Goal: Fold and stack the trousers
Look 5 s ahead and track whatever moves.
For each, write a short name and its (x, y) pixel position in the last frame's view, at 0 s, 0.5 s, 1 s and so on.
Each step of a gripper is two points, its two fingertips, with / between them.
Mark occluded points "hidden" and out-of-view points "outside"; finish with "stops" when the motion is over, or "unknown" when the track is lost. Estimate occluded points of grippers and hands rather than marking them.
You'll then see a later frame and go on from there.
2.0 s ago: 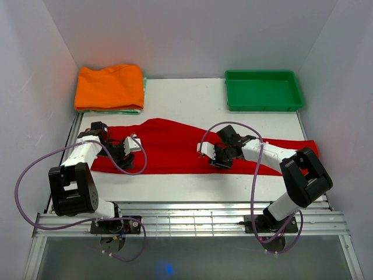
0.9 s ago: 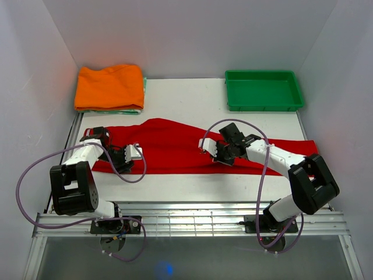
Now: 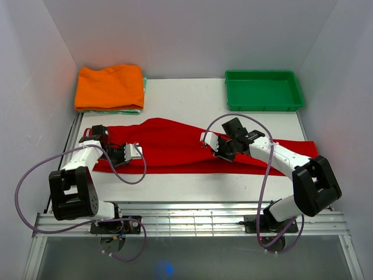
red trousers: (191, 152) (192, 152) (190, 155) (187, 154) (187, 153) (186, 154) (184, 157) (184, 158) (183, 158) (181, 160) (180, 160)
robot's left gripper: (129, 163)/(129, 163) (127, 163)/(127, 163) (129, 175)/(129, 175) (120, 164)/(122, 174) (125, 126)/(131, 137) (135, 157)/(138, 163) (130, 156)/(133, 164) (129, 157)/(132, 165) (129, 157)/(132, 165) (129, 146)/(132, 158) (138, 128)/(145, 135)
robot's right gripper: (220, 158)/(220, 158) (222, 164)/(222, 164) (220, 172)/(221, 168) (249, 155)/(255, 147) (232, 148)/(236, 144) (237, 161)/(240, 157) (282, 166)/(288, 164) (303, 184)/(309, 184) (309, 187)/(309, 187) (294, 156)/(306, 151) (219, 117)/(225, 112)

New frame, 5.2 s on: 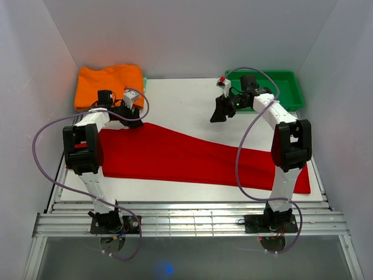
red trousers: (179, 160) (179, 160) (184, 164) (192, 171) (191, 172) (191, 172) (190, 172) (188, 171) (184, 168) (181, 165) (180, 167)
robot's left gripper: (136, 119)/(143, 125) (138, 125)/(143, 130) (142, 132)/(142, 132) (148, 147)/(148, 147) (145, 146)/(145, 147) (146, 146)/(146, 147) (145, 143)/(146, 146) (142, 130)/(144, 140) (134, 115)/(141, 131) (133, 122)/(140, 135) (113, 147)/(122, 146)
robot's right gripper: (211, 121)/(216, 116) (195, 114)/(200, 111) (176, 115)/(180, 114) (170, 120)/(173, 120) (158, 137)/(160, 139) (152, 146)/(155, 147) (149, 145)/(153, 148) (143, 138)/(145, 142) (148, 129)/(149, 134) (180, 108)/(184, 110) (220, 150)/(227, 147)

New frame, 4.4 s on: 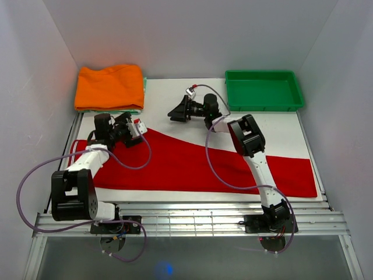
red trousers: (181, 165) (180, 166) (179, 167) (178, 167) (186, 167) (202, 168) (205, 168) (205, 168) (205, 168) (204, 169) (202, 169)
robot's left gripper: (132, 119)/(140, 136) (124, 139)/(131, 142) (112, 149)/(122, 146) (92, 126)/(106, 125) (115, 158)/(125, 159) (143, 153)/(153, 157) (86, 123)/(101, 121) (93, 138)/(104, 132) (101, 136)/(106, 132) (104, 141)/(104, 141) (98, 141)/(98, 141)
robot's right gripper: (167, 115)/(170, 119) (203, 120)/(209, 116) (238, 156)/(245, 157) (219, 115)/(227, 109) (173, 125)/(178, 120) (167, 128)/(173, 126) (164, 123)/(167, 124) (164, 127)/(166, 128) (163, 127)/(165, 129) stops

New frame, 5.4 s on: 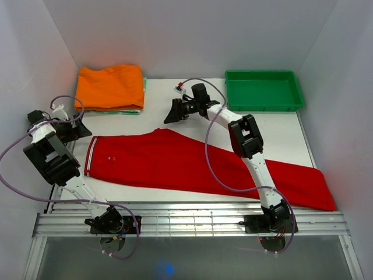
red trousers: (199, 168) (199, 168) (199, 168) (190, 163) (177, 155) (171, 150) (171, 150) (171, 150) (175, 150) (177, 150) (168, 150)
robot's left gripper: (79, 137)/(92, 133) (84, 107)/(101, 112) (136, 152)/(147, 155) (116, 152)/(127, 149) (97, 148)/(109, 144) (101, 143)/(114, 142) (101, 143)/(114, 143) (101, 143)/(115, 142) (101, 142)/(115, 140) (102, 143)/(115, 142) (105, 150)/(119, 147)
robot's right gripper: (164, 122)/(170, 121) (204, 99)/(214, 90) (258, 169)/(271, 167) (254, 171)/(267, 172) (235, 149)/(246, 147) (285, 140)/(295, 142) (291, 150)/(300, 152) (286, 150)/(288, 151) (299, 149)/(299, 149) (294, 140)/(294, 140) (240, 126)/(240, 126)

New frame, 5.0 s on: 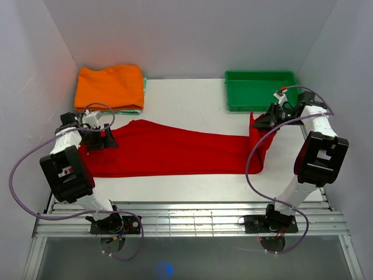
red trousers: (168, 150) (157, 150) (149, 150) (147, 150) (146, 150) (146, 150) (146, 150) (146, 150) (165, 148) (188, 146) (197, 145)
robot's left gripper: (104, 147)/(118, 145) (108, 156)/(122, 153) (109, 155)/(122, 152) (109, 155)/(122, 151) (110, 154)/(123, 150) (123, 135)/(135, 136) (148, 146)/(156, 147) (148, 154)/(152, 154) (120, 142)/(129, 140) (102, 146)/(113, 141) (116, 144)/(126, 140)
robot's right gripper: (252, 126)/(252, 126) (203, 125)/(203, 125) (170, 131)/(170, 131) (160, 135)/(160, 135) (149, 139)/(156, 144) (182, 109)/(186, 106) (220, 141)/(229, 145) (213, 155)/(216, 158) (237, 155)/(237, 155) (263, 156)/(263, 156) (263, 154)/(270, 157)

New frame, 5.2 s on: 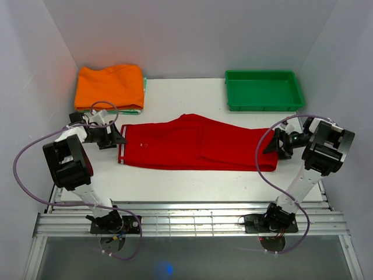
red trousers: (198, 145) (198, 145) (198, 145) (204, 144) (209, 143) (211, 143) (212, 142) (203, 143) (192, 144) (186, 146) (181, 147)
robot's left gripper: (117, 145)/(127, 142) (117, 146)/(127, 141) (117, 145)/(127, 140) (116, 148)/(126, 143) (115, 149)/(125, 144) (120, 150)/(128, 145) (128, 155)/(133, 149) (134, 154)/(138, 150) (142, 154)/(142, 154) stops
robot's right gripper: (263, 153)/(271, 159) (265, 164)/(269, 174) (271, 158)/(276, 169) (280, 157)/(280, 157) (278, 148)/(287, 154) (278, 150)/(278, 150) (282, 136)/(282, 136) (259, 126)/(259, 126) (213, 127)/(213, 127) (179, 131)/(179, 131) (164, 138)/(164, 138)

